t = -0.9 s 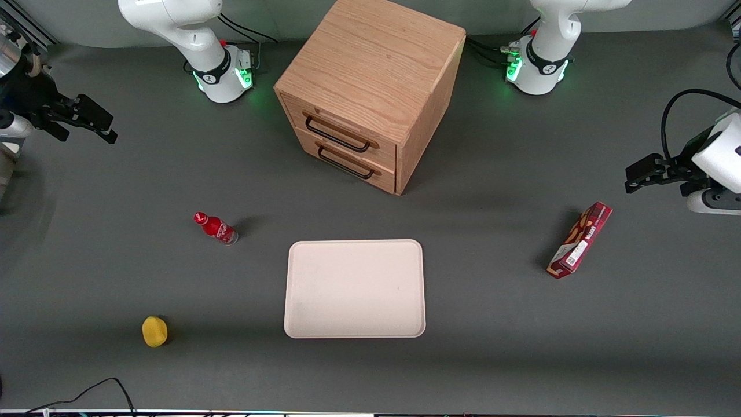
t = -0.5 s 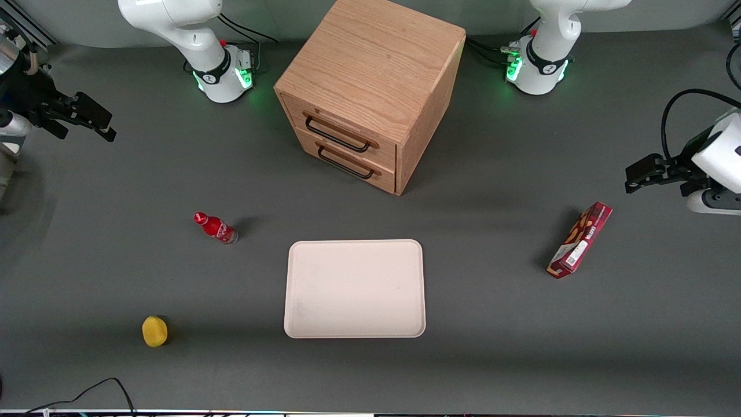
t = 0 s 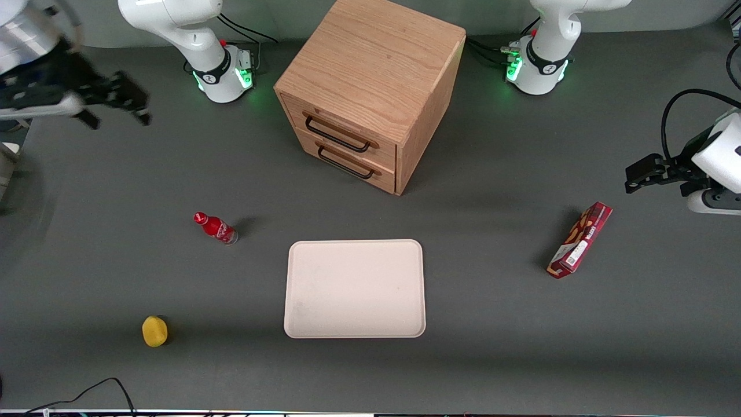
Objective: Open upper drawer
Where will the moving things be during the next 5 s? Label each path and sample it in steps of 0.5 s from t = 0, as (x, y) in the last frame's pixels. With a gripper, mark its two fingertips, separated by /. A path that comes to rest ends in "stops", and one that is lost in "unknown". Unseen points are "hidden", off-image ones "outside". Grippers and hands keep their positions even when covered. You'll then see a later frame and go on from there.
wooden upper drawer with black handle: (367, 83) (367, 83) (367, 83) (367, 83) (367, 83) (365, 86) (355, 105) (339, 132) (325, 156) (318, 166) (316, 170)
gripper: (100, 126)/(147, 122) (231, 116)/(271, 94) (282, 145)/(306, 112) (309, 167)/(329, 136) (324, 167)/(343, 138) (328, 169)/(347, 141) (312, 193)/(332, 166) (295, 219)/(316, 192) (274, 244)/(296, 217) (255, 255)/(276, 226) (219, 221)/(253, 192)

